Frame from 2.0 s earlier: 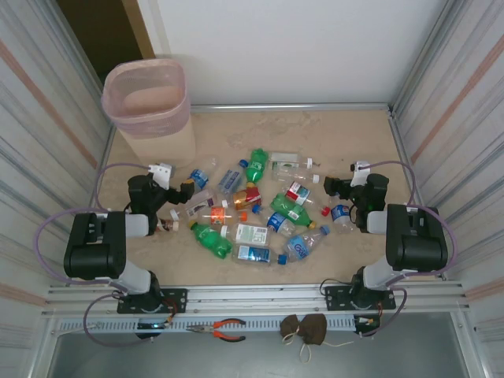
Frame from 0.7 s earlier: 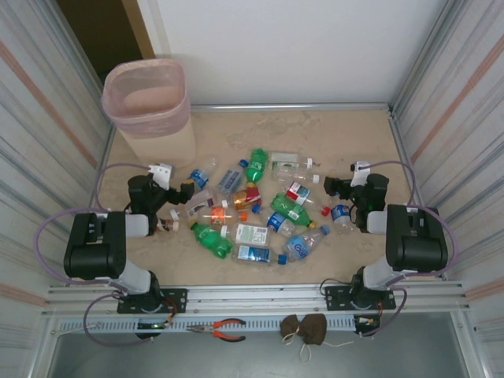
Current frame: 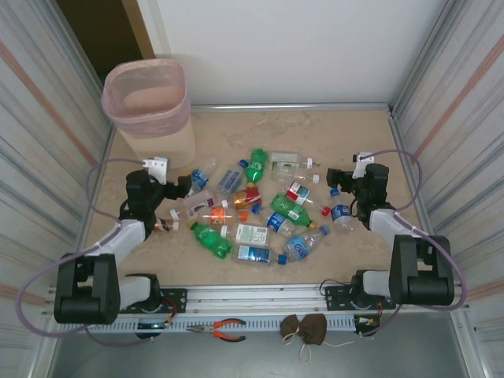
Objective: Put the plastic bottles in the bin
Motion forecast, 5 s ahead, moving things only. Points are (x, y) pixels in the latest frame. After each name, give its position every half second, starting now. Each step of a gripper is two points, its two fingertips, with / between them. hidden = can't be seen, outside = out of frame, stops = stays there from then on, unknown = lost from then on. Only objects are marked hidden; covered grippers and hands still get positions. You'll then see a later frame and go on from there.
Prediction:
brown-label bottle: (155, 224) (155, 224) (155, 224) (155, 224) (155, 224) (154, 224) (151, 219) (147, 195) (147, 155) (154, 115) (160, 76)
robot's left gripper: (161, 169)/(187, 174) (146, 189)/(171, 179) (133, 223)/(151, 199) (137, 237)/(141, 211) (141, 238)/(145, 214) (139, 236)/(143, 217) (134, 227)/(136, 210) (125, 201)/(129, 187) (135, 133)/(145, 125) (142, 62)/(157, 61) (149, 63)/(162, 64)
robot's right gripper: (333, 169)/(359, 170) (331, 174)/(354, 177) (329, 178)/(351, 181) (328, 175)/(350, 178) (328, 174)/(350, 177) (328, 176)/(350, 178) (328, 173)/(352, 175) (331, 171)/(355, 172) (334, 162)/(359, 163) (337, 159)/(363, 159) (340, 160)/(366, 161)

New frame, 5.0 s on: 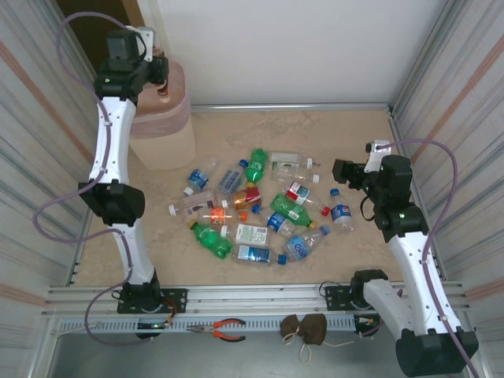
brown-label bottle: (160, 76) (164, 102) (164, 109) (165, 117) hidden hidden hidden hidden hidden hidden hidden
blue-label bottle with blue cap: (340, 213) (340, 213) (340, 213) (340, 213) (340, 213) (340, 213) (340, 213) (341, 213) (341, 213) (345, 198) (314, 176)
pink-lined bin: (150, 113) (150, 113) (150, 116) (152, 125) stops
robot's left gripper: (149, 62)/(162, 64) (163, 101)/(173, 102) (165, 123)/(175, 123) (164, 136)/(173, 136) (157, 132)/(174, 131) (157, 108)/(175, 108) (159, 106)/(178, 106) (167, 115)/(184, 116) (172, 117)/(187, 118) (184, 118)/(197, 120) (224, 120)/(236, 127)
robot's right gripper: (340, 160)/(366, 161) (340, 165)/(366, 166) (338, 168)/(364, 169) (332, 169)/(357, 169) (332, 168)/(358, 169) (335, 168)/(357, 171) (331, 181)/(346, 183) (326, 189)/(339, 188) (330, 193)/(337, 192) (336, 174)/(343, 173) (310, 142)/(317, 142)

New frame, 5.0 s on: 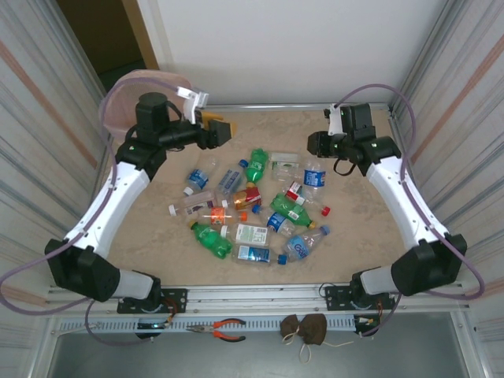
blue-label bottle with blue cap: (314, 176) (304, 168) (294, 159) (283, 150) (276, 145) (240, 113) (184, 89) (162, 103) (145, 115) (143, 120) hidden
robot's left gripper: (223, 120)/(235, 127) (268, 142)/(277, 153) (278, 151)/(284, 163) (284, 157)/(286, 167) (280, 154)/(283, 164) (239, 121)/(247, 129) (174, 96)/(186, 99) (148, 110)/(160, 112) (138, 133)/(150, 135) (131, 139)/(144, 140) (146, 142)/(161, 142)
robot's right gripper: (311, 143)/(318, 143) (290, 124)/(296, 123) (286, 116)/(291, 115) (288, 111)/(293, 110) (291, 112)/(305, 109) (324, 113)/(343, 112) (329, 119)/(348, 118) (327, 125)/(346, 125) (326, 126)/(344, 127) stops

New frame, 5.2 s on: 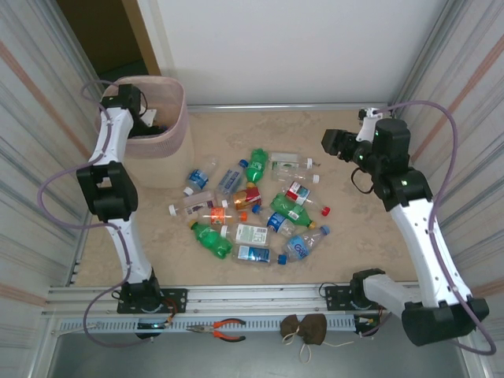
clear bottle with white label: (289, 161) (289, 161) (289, 161) (289, 161) (289, 161) (293, 155) (294, 141) (286, 136) (280, 139) stops
robot's left gripper: (149, 148)/(165, 147) (150, 147)/(169, 146) (149, 134)/(168, 132) (148, 130)/(168, 128) (148, 130)/(168, 128) (152, 125)/(172, 125) (181, 115)/(201, 122) (232, 115)/(250, 133) (269, 130)/(282, 148) (276, 132)/(288, 148) (280, 137)/(291, 151)
robot's right gripper: (327, 133)/(345, 136) (325, 148)/(339, 158) (322, 143)/(328, 158) (307, 154)/(310, 169) (304, 156)/(306, 168) (312, 156)/(313, 165) (316, 125)/(318, 135) (299, 113)/(305, 119) (290, 113)/(297, 117) stops

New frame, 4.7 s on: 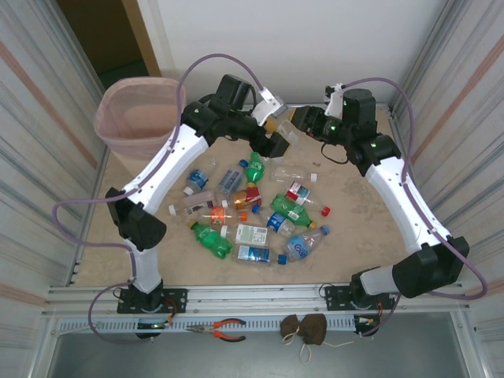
clear bottle with white label: (280, 139) (278, 138) (269, 131) (221, 106) (162, 83) (161, 109) (164, 128) (163, 130) (163, 132) hidden hidden
robot's left gripper: (277, 132)/(289, 148) (282, 138)/(291, 151) (280, 136)/(289, 148) (227, 103)/(241, 113) (159, 84)/(177, 87) (157, 113)/(174, 114) (166, 139)/(181, 138) (166, 144)/(183, 143) (162, 137)/(182, 136) (155, 121)/(176, 121) (157, 120)/(177, 120)
robot's right gripper: (291, 116)/(299, 120) (289, 114)/(297, 118) (292, 113)/(305, 119) (325, 105)/(340, 113) (328, 108)/(342, 116) (327, 111)/(341, 119) (326, 114)/(341, 123) (325, 122)/(340, 131) (322, 137)/(338, 146) (329, 156)/(343, 170) (320, 170)/(325, 186)

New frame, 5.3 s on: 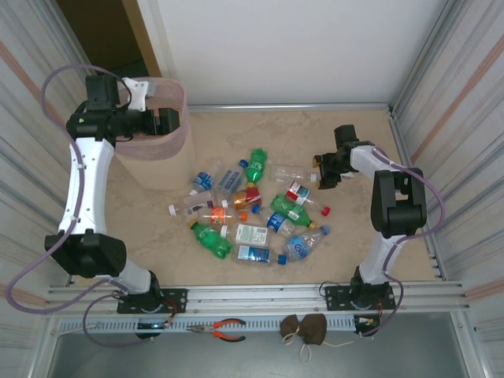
clear unlabelled bottle: (292, 174) (292, 174) (292, 174) (299, 161) (296, 153) (293, 145) (290, 140) (287, 142) (287, 142) (235, 126) (183, 110)
robot's left gripper: (159, 119)/(179, 119) (161, 120)/(180, 121) (162, 122)/(181, 123) (161, 120)/(180, 122) (189, 112)/(207, 123) (245, 120)/(259, 139) (274, 139)/(283, 159) (280, 151)/(285, 164) (279, 150)/(284, 163) (251, 124)/(259, 136) (166, 91)/(181, 97)
robot's right gripper: (314, 168)/(317, 183) (312, 174)/(313, 185) (312, 174)/(313, 181) (321, 159)/(322, 166) (329, 127)/(333, 133) (313, 113)/(319, 118) (305, 114)/(311, 117) (303, 114)/(310, 118) (305, 113)/(317, 119) (329, 109)/(345, 117) (334, 114)/(350, 122)

